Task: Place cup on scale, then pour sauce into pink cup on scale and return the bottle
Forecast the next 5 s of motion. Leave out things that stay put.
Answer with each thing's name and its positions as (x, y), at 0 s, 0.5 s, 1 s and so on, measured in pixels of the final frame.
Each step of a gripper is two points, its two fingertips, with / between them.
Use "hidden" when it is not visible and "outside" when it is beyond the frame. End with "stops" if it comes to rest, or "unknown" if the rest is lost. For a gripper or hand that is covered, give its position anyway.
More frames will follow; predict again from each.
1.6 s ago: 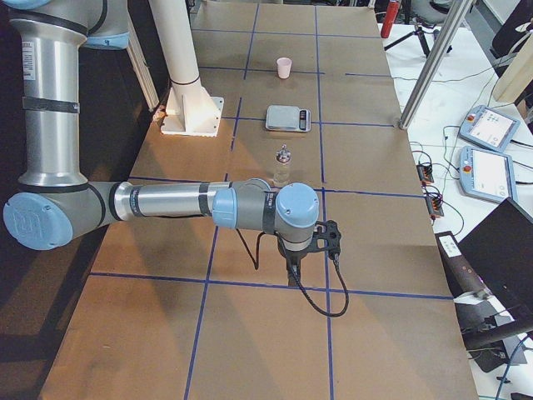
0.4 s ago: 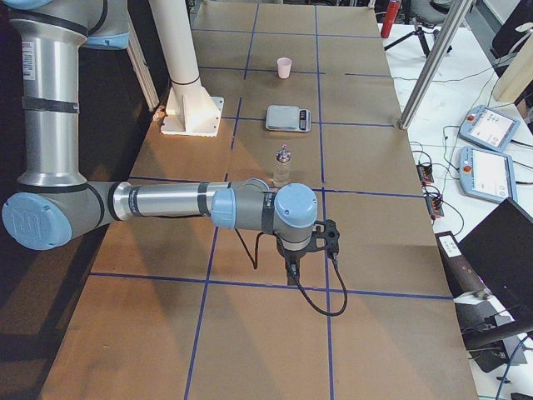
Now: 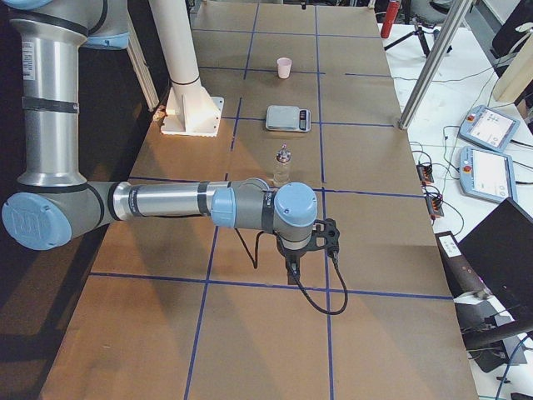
pink cup: (284, 68) (284, 68) (284, 68) (284, 68) (284, 68) (284, 68) (288, 71) (292, 74) (291, 86) (286, 105) (285, 106)
robot's left gripper: (307, 5)/(301, 10) (300, 13)/(297, 20) (290, 36)/(290, 42) (285, 52)/(286, 58) (280, 58)/(281, 65) (280, 61)/(280, 66) (285, 62)/(285, 62) (292, 64)/(292, 64) (284, 87)/(284, 88) (281, 99)/(282, 99) (280, 101)/(282, 103)
robot's right gripper: (290, 246)/(292, 276) (290, 243)/(293, 273) (291, 241)/(294, 272) (292, 241)/(295, 271) (292, 241)/(295, 271) (293, 240)/(296, 270) (295, 233)/(299, 263) stops

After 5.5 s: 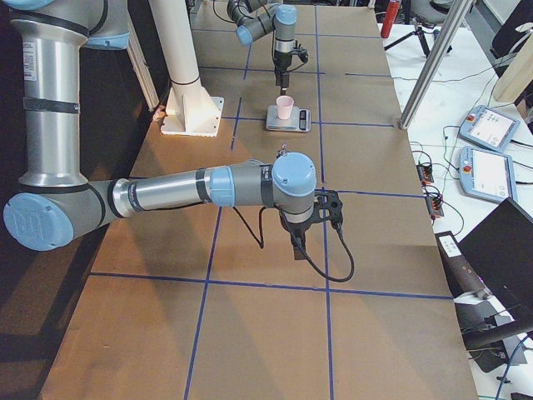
robot's left gripper: (277, 87)/(281, 96) (286, 66)/(290, 73) (300, 43)/(303, 49) (312, 23)/(312, 30) (318, 6)/(313, 15) (317, 0)/(310, 10) stops
robot's right gripper: (295, 224)/(299, 254) (291, 182)/(291, 209) (276, 138)/(273, 161) (270, 135)/(265, 156) (267, 143)/(263, 162) (273, 156)/(270, 173) (277, 159)/(275, 176) (281, 163)/(280, 179) stops

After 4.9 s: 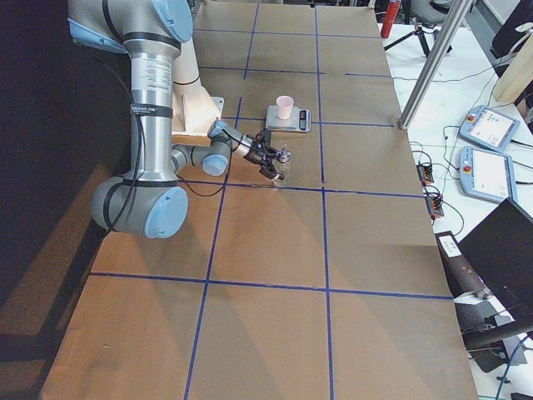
clear glass sauce bottle with metal spout: (282, 168) (284, 160) (286, 153) (288, 145) (291, 129) (294, 114) (295, 108) (296, 105) (297, 102) stops
robot's right gripper: (284, 164)/(283, 178) (287, 165)/(286, 179) (291, 162)/(291, 173) (293, 146)/(296, 154) (296, 134)/(301, 139) (299, 121)/(304, 117) (297, 116)/(302, 106) (299, 116)/(303, 103) (302, 110)/(306, 95) (306, 105)/(310, 90) (306, 107)/(310, 91)

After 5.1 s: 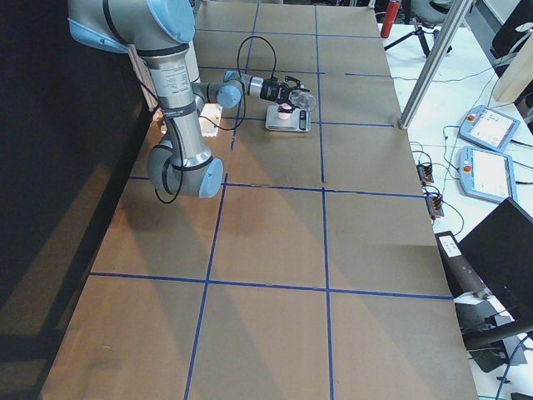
clear glass sauce bottle with metal spout: (300, 99) (298, 107) (297, 114) (297, 119) (297, 124) (294, 140) (291, 157) (291, 165) (291, 169) (291, 172) (290, 173)
robot's right gripper: (306, 108)/(310, 92) (302, 114)/(307, 100) (298, 115)/(303, 106) (296, 115)/(301, 112) (299, 118)/(304, 122) (301, 137)/(302, 147) (296, 155)/(296, 166) (297, 166)/(296, 177) (297, 169)/(297, 180) (297, 170)/(297, 181) (295, 165)/(295, 181)

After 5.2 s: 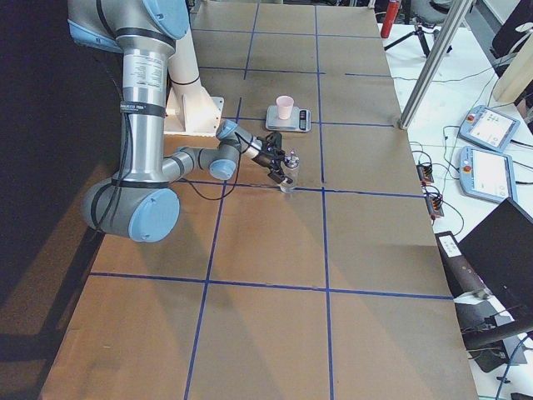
robot's right gripper: (291, 166)/(291, 182) (272, 176)/(272, 192) (261, 169)/(260, 186) (266, 176)/(269, 196) (275, 233)/(284, 260) (278, 256)/(286, 285) (278, 257)/(285, 287) (280, 256)/(286, 286) (282, 255)/(288, 285) (287, 252)/(292, 282) (296, 246)/(298, 276)

